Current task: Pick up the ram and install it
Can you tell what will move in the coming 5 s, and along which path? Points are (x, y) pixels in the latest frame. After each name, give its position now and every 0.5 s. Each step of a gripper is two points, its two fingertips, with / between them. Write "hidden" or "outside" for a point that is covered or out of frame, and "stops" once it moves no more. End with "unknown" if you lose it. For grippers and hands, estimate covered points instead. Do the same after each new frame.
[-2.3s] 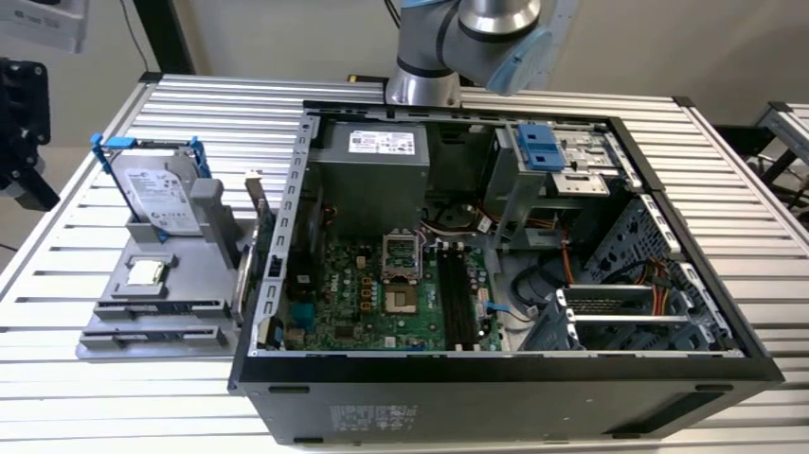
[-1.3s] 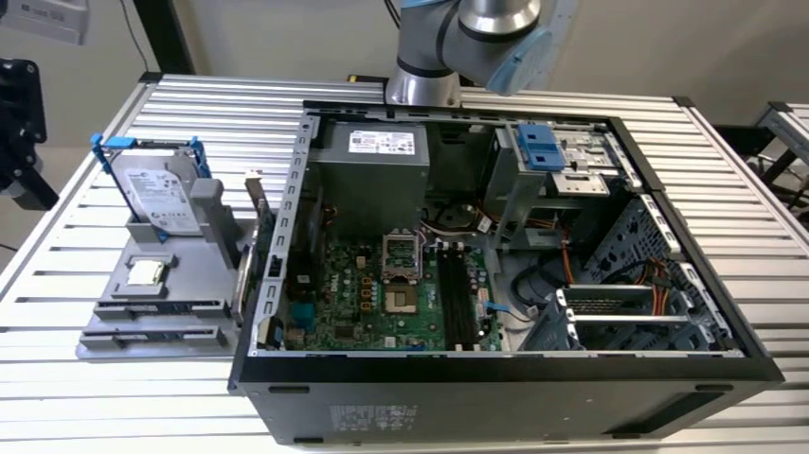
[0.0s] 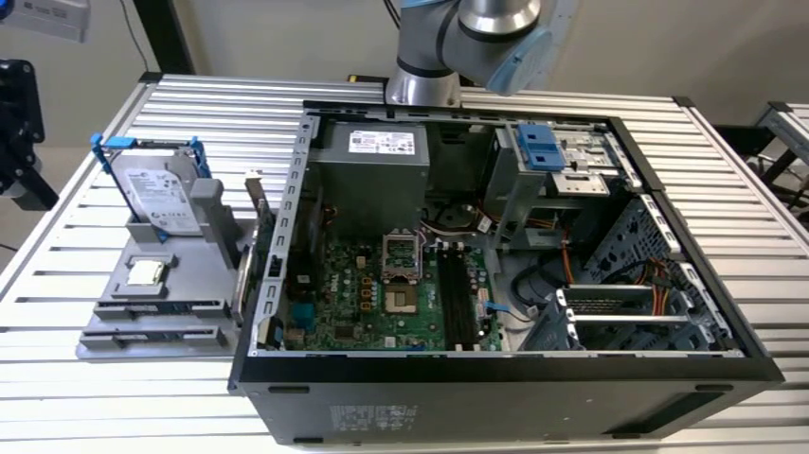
gripper: (43, 201)/(43, 201) (43, 201)/(43, 201) (43, 202)/(43, 202) (43, 202)/(43, 202) (43, 202)/(43, 202) (54, 153)/(8, 235) (54, 153)/(8, 235) (54, 153)/(8, 235) (55, 154)/(8, 235) (57, 157)/(11, 239) (57, 161)/(11, 242)

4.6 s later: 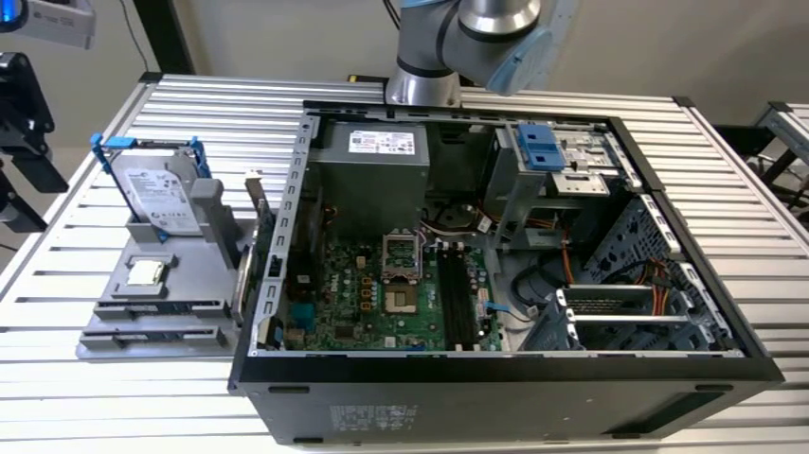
gripper: (57, 158)/(11, 239) (58, 161)/(12, 243) (63, 166)/(18, 247) (72, 171)/(30, 252) (76, 175)/(34, 256) (78, 177)/(36, 257) (78, 178)/(37, 258) (79, 180)/(38, 260) (82, 184)/(41, 264) (84, 188)/(43, 267) (86, 190)/(46, 270)

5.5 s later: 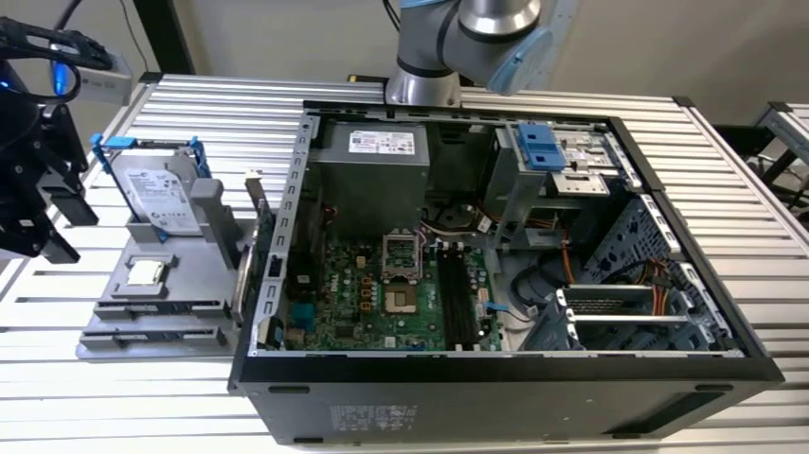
gripper: (87, 193)/(48, 272) (89, 196)/(50, 275) (91, 199)/(52, 278) (93, 202)/(54, 281) (95, 206)/(57, 284) (97, 209)/(60, 288) (100, 213)/(64, 291) (103, 217)/(68, 295) (107, 221)/(73, 298) (110, 225)/(77, 302) (113, 230)/(79, 306)

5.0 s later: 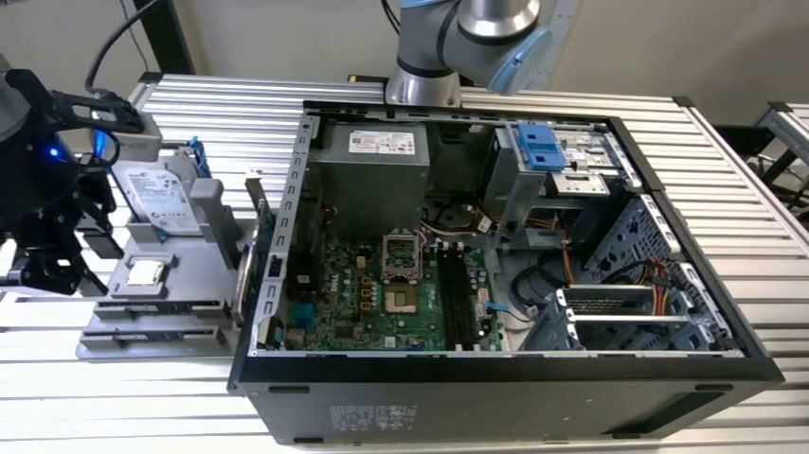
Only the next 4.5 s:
gripper: (113, 230)/(79, 306) (116, 234)/(82, 310) (119, 238)/(86, 314) (122, 243)/(90, 318) (125, 247)/(93, 322) (127, 251)/(96, 326) (129, 256)/(99, 330) (132, 259)/(102, 333) (135, 263)/(105, 337) (137, 267)/(108, 341)

